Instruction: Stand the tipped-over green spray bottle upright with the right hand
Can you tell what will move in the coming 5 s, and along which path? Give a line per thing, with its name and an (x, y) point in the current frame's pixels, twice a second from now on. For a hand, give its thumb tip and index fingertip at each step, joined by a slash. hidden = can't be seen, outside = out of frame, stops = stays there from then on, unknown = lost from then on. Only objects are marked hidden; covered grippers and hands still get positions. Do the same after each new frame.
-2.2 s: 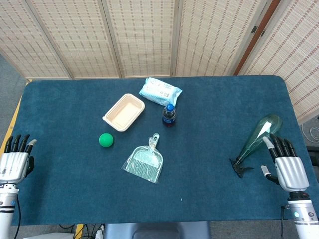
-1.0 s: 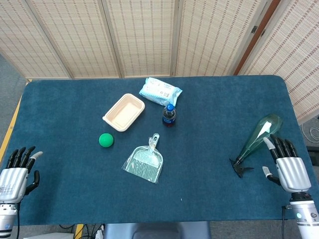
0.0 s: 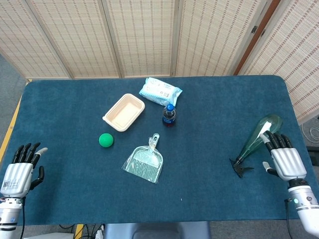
left robot hand: (41, 167)/(47, 148) (43, 165)/(48, 147) (43, 164)/(48, 146) (43, 162)/(48, 145) (45, 162)/(50, 144) (44, 162)/(49, 144) (43, 161)/(47, 144) (42, 160)/(46, 143) (41, 159)/(45, 142) (38, 159)/(42, 142) (36, 159)/(39, 142)
right robot hand: (264, 162)/(261, 134) (262, 159)/(256, 132) (261, 158)/(253, 132) (262, 159)/(252, 134) (261, 159)/(252, 134) (257, 156)/(248, 133) (258, 157)/(248, 133) (258, 158)/(247, 135) (258, 158)/(247, 135) (256, 157)/(245, 134) (254, 156)/(243, 133)

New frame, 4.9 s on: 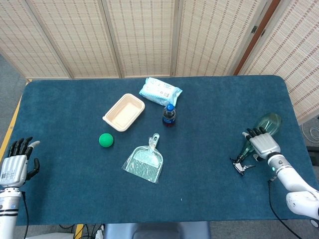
green spray bottle: (258, 138) (259, 139) (258, 137) (263, 143) (265, 144) (267, 145) (267, 146) (266, 147) (265, 148) (262, 146) (256, 144)
left robot hand: (36, 159)/(39, 142) (35, 160)/(38, 143) (34, 160)/(37, 143) (33, 161)/(35, 144) (33, 162)/(35, 145) (33, 162)/(35, 145) (32, 163)/(34, 146) (31, 163)/(34, 146) (31, 163)/(34, 146) (32, 162)/(35, 145) (35, 161)/(39, 144)
right robot hand: (254, 155)/(243, 133) (255, 156)/(244, 134) (253, 155)/(242, 133) (253, 157)/(241, 135) (251, 156)/(240, 135) (250, 155)/(238, 134) (248, 155)/(238, 136) (247, 153)/(240, 138) (246, 152)/(240, 137) (246, 150)/(239, 134) (243, 148)/(237, 131)

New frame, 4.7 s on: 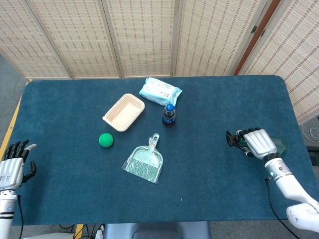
green spray bottle: (260, 145) (254, 144) (251, 143) (249, 142) (246, 141) (245, 140) (247, 141) (246, 142) (246, 142) (245, 142) (244, 140)
left robot hand: (32, 162)/(36, 145) (37, 161)/(41, 144) (39, 161)/(43, 145) (41, 161)/(46, 144) (43, 162)/(48, 145) (45, 162)/(51, 146) (48, 163)/(53, 147) stops
right robot hand: (245, 149)/(237, 133) (242, 148)/(236, 130) (240, 147)/(236, 129) (241, 146)/(237, 127) (243, 145)/(241, 126) (246, 145)/(246, 126) (251, 145)/(253, 127) (251, 145)/(254, 127) (251, 145)/(253, 127) (250, 147)/(252, 128) (250, 148)/(256, 128)

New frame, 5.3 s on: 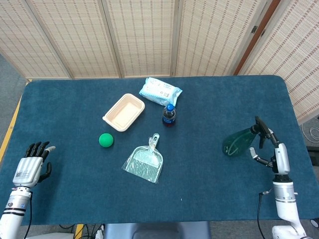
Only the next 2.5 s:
right robot hand: (252, 148)/(261, 127) (252, 150)/(264, 123) (257, 153)/(267, 126) (266, 156)/(270, 130) (277, 159)/(279, 132) (283, 159)/(284, 131)

